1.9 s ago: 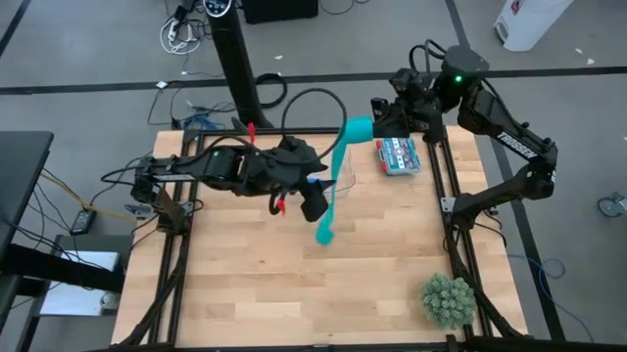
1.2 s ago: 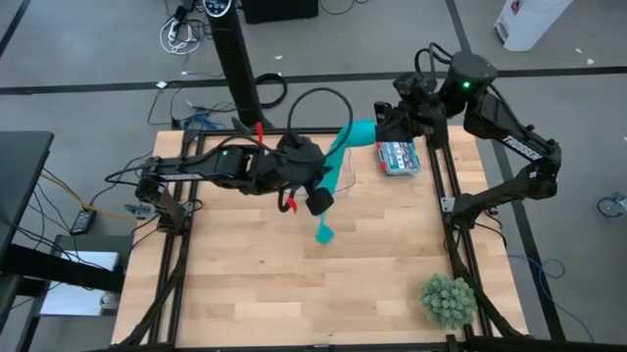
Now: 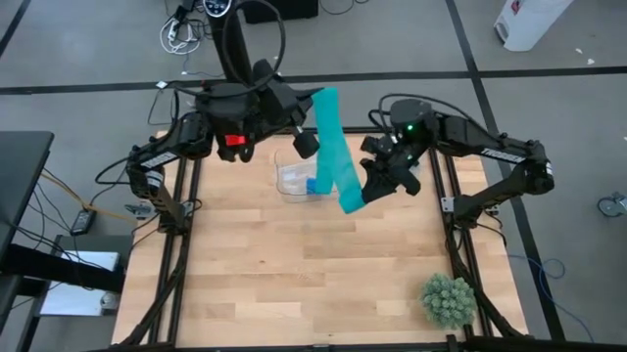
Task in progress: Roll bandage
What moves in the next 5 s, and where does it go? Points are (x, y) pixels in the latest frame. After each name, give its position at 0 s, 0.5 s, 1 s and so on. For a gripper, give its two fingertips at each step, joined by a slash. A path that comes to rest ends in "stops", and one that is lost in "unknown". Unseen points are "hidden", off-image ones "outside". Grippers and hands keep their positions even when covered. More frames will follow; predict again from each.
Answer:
teal bandage: (333, 154) (327, 145) (327, 144) (329, 147) (327, 149) (330, 151) (336, 137) (344, 130) (358, 114) (370, 107) (367, 114)
robot's left gripper: (323, 90)/(323, 90) (303, 74)/(303, 75) (301, 77)/(302, 77) (300, 75)/(300, 75) (310, 89)/(310, 90) (316, 118)/(316, 118) (321, 142)/(321, 143) (337, 167)/(337, 168) (349, 169)/(349, 170) (351, 147)/(352, 148) (350, 141)/(356, 158)
robot's right gripper: (360, 205)/(360, 205) (363, 202)/(363, 202) (369, 202)/(369, 202) (388, 208)/(388, 208) (361, 193)/(361, 193) (354, 163)/(354, 163) (355, 131)/(355, 131) (361, 106)/(361, 106) (380, 82)/(380, 82) (393, 83)/(393, 83) (388, 89)/(388, 89)

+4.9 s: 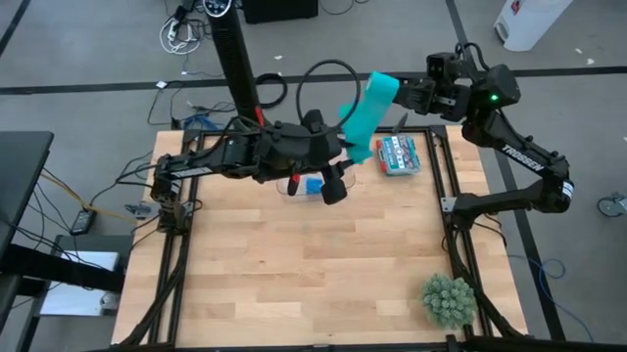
teal bandage: (367, 114) (365, 114) (368, 122) (370, 130) (368, 134) (365, 139) (360, 138) (353, 138) (347, 145) (343, 153) (340, 161)
robot's left gripper: (354, 143)/(359, 158) (336, 143)/(341, 160) (333, 139)/(338, 156) (346, 127)/(352, 140) (356, 135)/(360, 148) (359, 138)/(362, 151) (364, 152)/(364, 153) (348, 133)/(348, 133) (342, 118)/(342, 118) (342, 108)/(342, 109) (347, 122)/(347, 122)
robot's right gripper: (390, 88)/(390, 88) (393, 80)/(393, 80) (396, 79)/(396, 79) (397, 90)/(397, 90) (396, 98)/(396, 98) (390, 104)/(390, 104) (384, 103)/(384, 103) (391, 99)/(391, 99) (382, 125)/(382, 125) (376, 154)/(376, 154) (359, 164)/(359, 164)

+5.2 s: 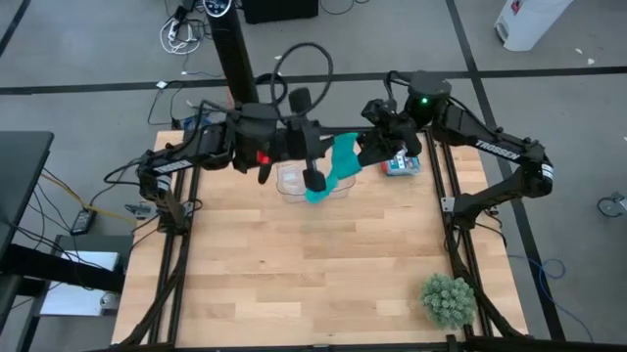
teal bandage: (339, 164) (336, 157) (337, 140) (348, 139) (359, 137) (369, 136) (371, 138) (367, 140) (354, 142) (348, 147) (345, 149)
robot's left gripper: (348, 133)/(348, 134) (345, 148)/(346, 157) (338, 138)/(343, 157) (335, 140)/(342, 159) (335, 151)/(344, 166) (339, 148)/(347, 162) (357, 162)/(360, 174) (349, 145)/(349, 145) (338, 111)/(338, 112) (335, 112)/(335, 112) (340, 118)/(340, 118)
robot's right gripper: (354, 165)/(354, 165) (348, 146)/(348, 146) (349, 126)/(349, 126) (355, 111)/(355, 111) (382, 99)/(382, 99) (395, 105)/(395, 105) (396, 109)/(396, 109) (402, 122)/(402, 122) (390, 155)/(390, 155) (372, 169)/(372, 169) (369, 165)/(369, 165)

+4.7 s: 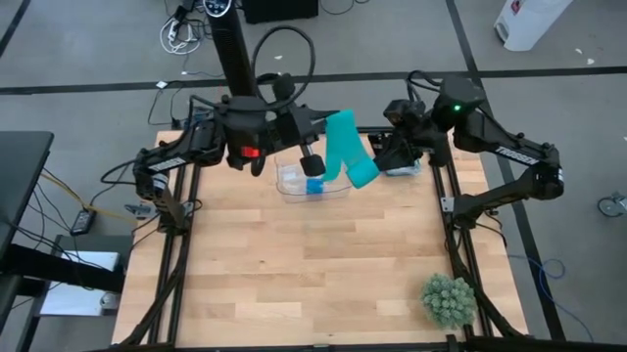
teal bandage: (347, 150) (344, 149) (342, 148) (339, 148) (341, 127) (346, 118) (349, 117) (351, 113) (357, 108) (357, 112) (355, 118)
robot's left gripper: (338, 113)/(338, 113) (340, 127)/(340, 127) (338, 147)/(338, 147) (338, 161)/(339, 162) (346, 164)/(346, 164) (351, 152)/(351, 153) (352, 142)/(356, 156) (344, 135)/(351, 151) (335, 143)/(341, 160) (319, 116)/(330, 130) (330, 108)/(338, 120)
robot's right gripper: (371, 168)/(371, 168) (368, 164)/(368, 164) (354, 165)/(354, 165) (352, 129)/(352, 129) (356, 103)/(356, 103) (371, 90)/(371, 90) (369, 95)/(369, 95) (370, 94)/(370, 94) (371, 92)/(371, 92) (372, 96)/(372, 96) (371, 109)/(371, 109)

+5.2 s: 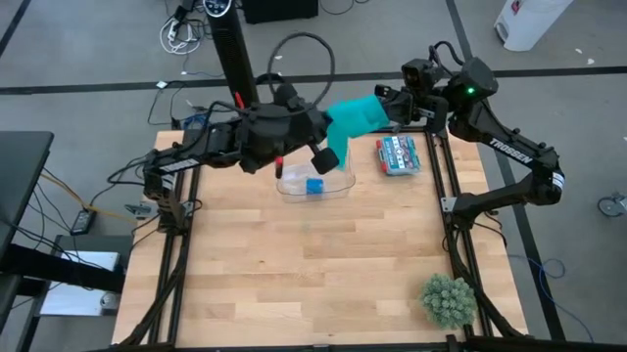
teal bandage: (354, 120) (341, 111) (338, 108) (350, 104) (362, 108) (369, 116) (385, 97) (377, 107) (369, 126) (363, 136) (364, 130)
robot's left gripper: (335, 111)/(336, 112) (320, 84)/(320, 84) (322, 118)/(322, 119) (322, 133)/(322, 134) (341, 159)/(343, 166) (336, 156)/(345, 179) (331, 156)/(340, 176) (348, 132)/(358, 148) (351, 127)/(361, 142) (352, 130)/(360, 144) (362, 137)/(362, 137)
robot's right gripper: (370, 110)/(370, 110) (360, 114)/(360, 114) (363, 95)/(363, 95) (376, 76)/(376, 76) (383, 65)/(383, 65) (389, 62)/(389, 62) (393, 68)/(393, 68) (389, 89)/(389, 89) (385, 100)/(385, 100) (384, 92)/(384, 92) (381, 98)/(381, 98)

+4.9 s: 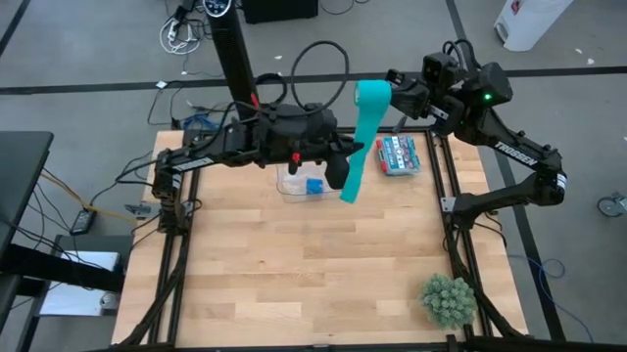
teal bandage: (366, 130) (354, 128) (349, 125) (346, 120) (341, 119) (334, 122) (331, 121) (340, 121) (362, 114) (377, 113) (382, 115)
robot's left gripper: (361, 142)/(362, 143) (349, 124)/(349, 124) (335, 110)/(335, 110) (329, 93)/(329, 93) (307, 76)/(307, 76) (311, 82)/(311, 82) (316, 99)/(316, 99) (332, 117)/(332, 117) (352, 128)/(352, 128) (366, 140)/(366, 140) (377, 146)/(377, 146)
robot's right gripper: (383, 95)/(383, 95) (372, 101)/(372, 101) (369, 104)/(369, 104) (377, 140)/(377, 140) (391, 163)/(391, 163) (369, 151)/(369, 151) (368, 116)/(368, 116) (375, 86)/(375, 86) (390, 73)/(390, 73) (403, 66)/(403, 66) (403, 68)/(403, 68)

